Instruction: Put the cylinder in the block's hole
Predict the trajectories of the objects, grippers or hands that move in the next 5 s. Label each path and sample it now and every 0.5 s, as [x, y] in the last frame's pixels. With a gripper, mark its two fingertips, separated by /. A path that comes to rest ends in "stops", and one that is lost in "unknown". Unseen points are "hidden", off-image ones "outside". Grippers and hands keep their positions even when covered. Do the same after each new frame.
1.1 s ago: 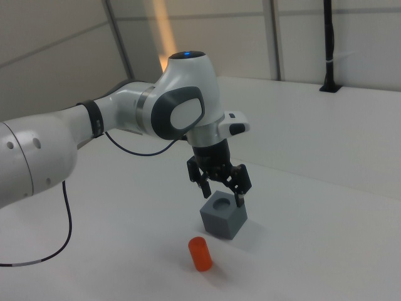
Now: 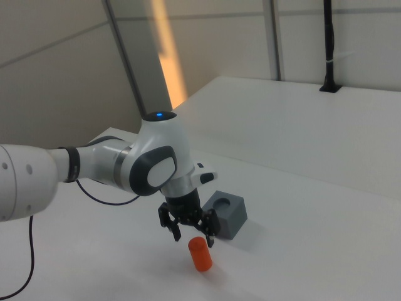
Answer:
orange cylinder: [200, 254] [203, 255] [203, 252] [204, 250] [206, 248] [209, 245] [204, 211] [209, 205] [214, 199] [218, 194] [219, 197]
gripper: [211, 245]/[180, 239] [210, 254]/[190, 252] [202, 256]/[195, 255] [210, 251]/[188, 248] [215, 247]/[189, 244] [214, 243]/[197, 241] [209, 209]/[193, 207] [212, 187]/[196, 184] [223, 192]/[207, 189] [223, 194]/[207, 190] [228, 196]/[206, 192]

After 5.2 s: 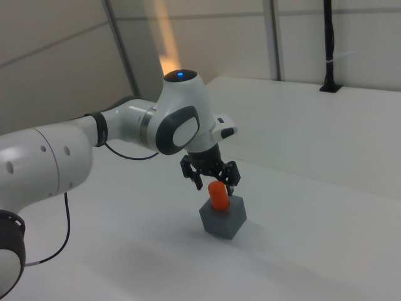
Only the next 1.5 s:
gripper: [230, 194]/[203, 189] [228, 203]/[197, 197] [234, 208]/[203, 202] [235, 210]/[204, 203]

